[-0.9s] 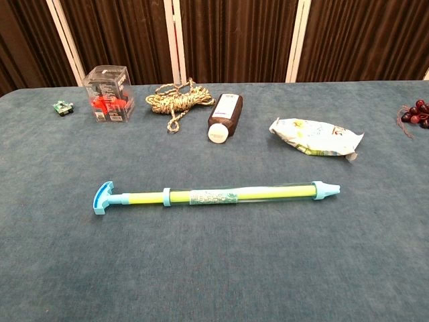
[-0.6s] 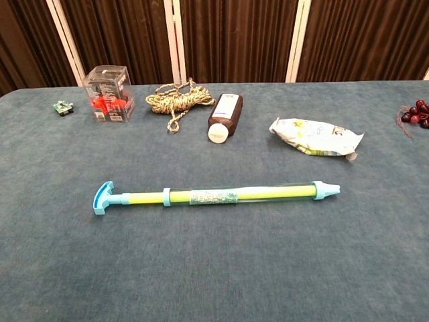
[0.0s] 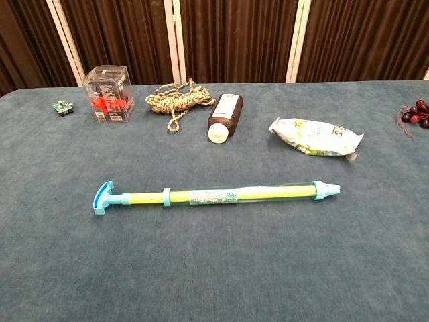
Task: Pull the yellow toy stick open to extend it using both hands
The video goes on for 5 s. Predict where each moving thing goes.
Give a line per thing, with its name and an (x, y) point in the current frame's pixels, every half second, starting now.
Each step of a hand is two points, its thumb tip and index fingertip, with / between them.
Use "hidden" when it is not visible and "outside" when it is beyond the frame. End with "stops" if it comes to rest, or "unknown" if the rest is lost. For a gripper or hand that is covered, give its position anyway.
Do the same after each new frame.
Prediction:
yellow and blue telescoping toy stick: (216, 196) (216, 196) (216, 196) (216, 196) (214, 191) (209, 174) (220, 175) (237, 186) (250, 189) (254, 180) (257, 174)
left robot hand: outside (94, 193)/(92, 167) (121, 199)/(117, 175) (138, 211)/(131, 188) (145, 211)/(135, 192) (156, 192)/(140, 183) (173, 193)/(156, 182) (191, 202)/(174, 188) (200, 200)/(184, 185) (198, 186)/(183, 172) (199, 180)/(183, 167)

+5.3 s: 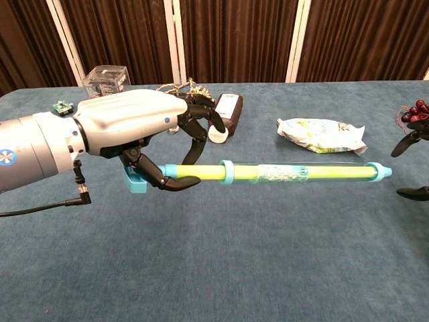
yellow and blue telescoping toy stick: (259, 173) (268, 175) (271, 175) (274, 175) (282, 169) (295, 161) (307, 151) (317, 143) (329, 138) (332, 151) (332, 156)
left robot hand: (200, 179)/(184, 166) (207, 181)/(191, 167) (210, 182)/(194, 167) (211, 180)/(195, 166) (205, 174)/(189, 159) (184, 173)/(170, 159) (161, 178)/(148, 164) (147, 180)/(136, 166) (143, 176)/(135, 163) (128, 198)/(152, 140) (83, 199)/(115, 117)
right robot hand: (398, 191)/(393, 156) (382, 188)/(380, 159) (375, 191)/(373, 166) (372, 190)/(372, 169) (382, 185)/(384, 167) outside outside outside outside outside outside

